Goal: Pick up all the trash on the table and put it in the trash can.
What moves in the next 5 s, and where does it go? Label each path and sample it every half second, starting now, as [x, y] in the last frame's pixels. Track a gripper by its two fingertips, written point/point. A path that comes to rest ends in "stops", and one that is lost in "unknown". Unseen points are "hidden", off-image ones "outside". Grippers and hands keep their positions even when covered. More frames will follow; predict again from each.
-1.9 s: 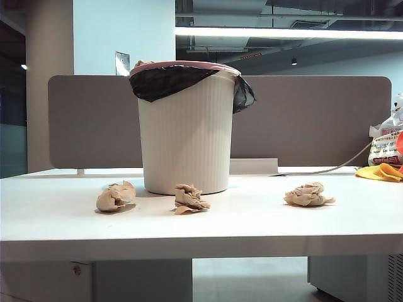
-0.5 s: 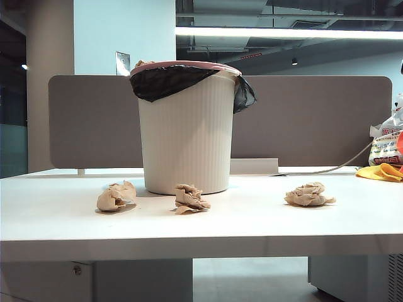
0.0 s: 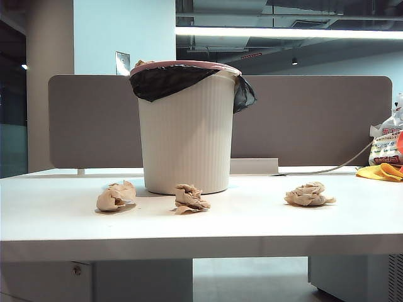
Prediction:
crumpled brown paper ball: [308, 194] [308, 194] [308, 194] [308, 194] [308, 194] [308, 194] [308, 194] [309, 195] [305, 195] [297, 194] [297, 194]
robot's left gripper: outside outside [3, 16]/outside [77, 38]/[114, 3] [117, 63]/[158, 37] [148, 58]/[188, 29] [178, 79]/[218, 55] [175, 96]/[216, 74] [172, 102]/[214, 81] stops
robot's right gripper: outside outside outside/[366, 22] outside/[354, 23] outside/[362, 23] [320, 48]/[366, 61] [300, 123]/[331, 126] [288, 165]/[329, 169] [313, 204]/[323, 205] [298, 140]/[309, 142] [264, 162]/[295, 157]

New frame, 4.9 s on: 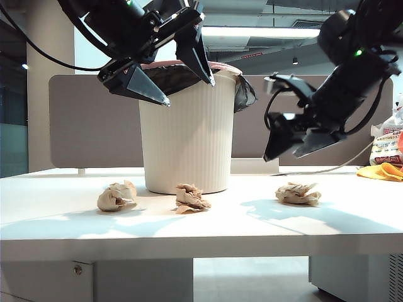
crumpled brown paper ball: [297, 194] [297, 194] [289, 168] hidden hidden [208, 47] hidden hidden hidden hidden hidden
robot's left gripper: [172, 102]/[214, 81] [167, 112]/[210, 92] [165, 114]/[209, 94] [164, 76]/[206, 53] outside outside outside outside outside outside [52, 6]/outside
robot's right gripper: [265, 159]/[297, 155] [270, 185]/[301, 176] [287, 198]/[288, 197] [284, 26]/[286, 26] outside [206, 24]/[208, 25] [193, 45]/[218, 51] [188, 21]/[219, 29] outside outside outside

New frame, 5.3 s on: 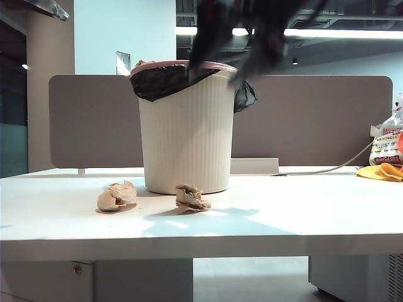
crumpled brown paper ball: [191, 199] [191, 199] [190, 197] [188, 151] [195, 3] hidden [195, 15] [190, 61] [191, 66] stops
robot's left gripper: [63, 17]/outside [82, 79]/[126, 48] [88, 82]/[132, 50] [87, 83]/[130, 52] [99, 52]/[141, 18] outside outside outside outside outside outside
robot's right gripper: [186, 75]/[226, 88] [170, 176]/[209, 175] [163, 197]/[201, 192] [190, 195]/[192, 195] [199, 7]/[202, 8] outside [194, 36]/[196, 37] [178, 34]/[210, 39] outside outside [68, 36]/[122, 59]

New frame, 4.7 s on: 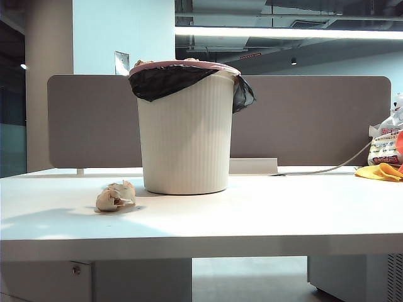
crumpled brown paper ball: [117, 196] [117, 196] [117, 196] [118, 195] hidden hidden [208, 62] stops
robot's left gripper: outside outside outside outside outside outside outside outside outside outside [9, 96]/[11, 95]
robot's right gripper: outside [78, 101]/[131, 113] [87, 178]/[137, 174] [112, 196]/[119, 196] [121, 25]/[124, 26] outside [192, 27]/[211, 32] outside outside outside [376, 123]/[378, 124]

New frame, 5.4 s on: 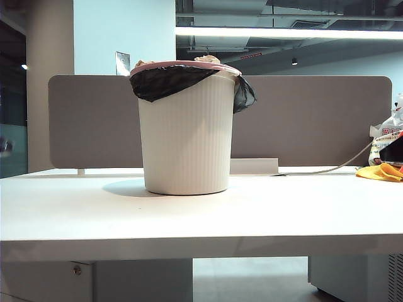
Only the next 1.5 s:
robot's left gripper: [4, 149]/[6, 148] outside outside outside
robot's right gripper: [384, 150]/[387, 150] [392, 171]/[395, 171] outside outside

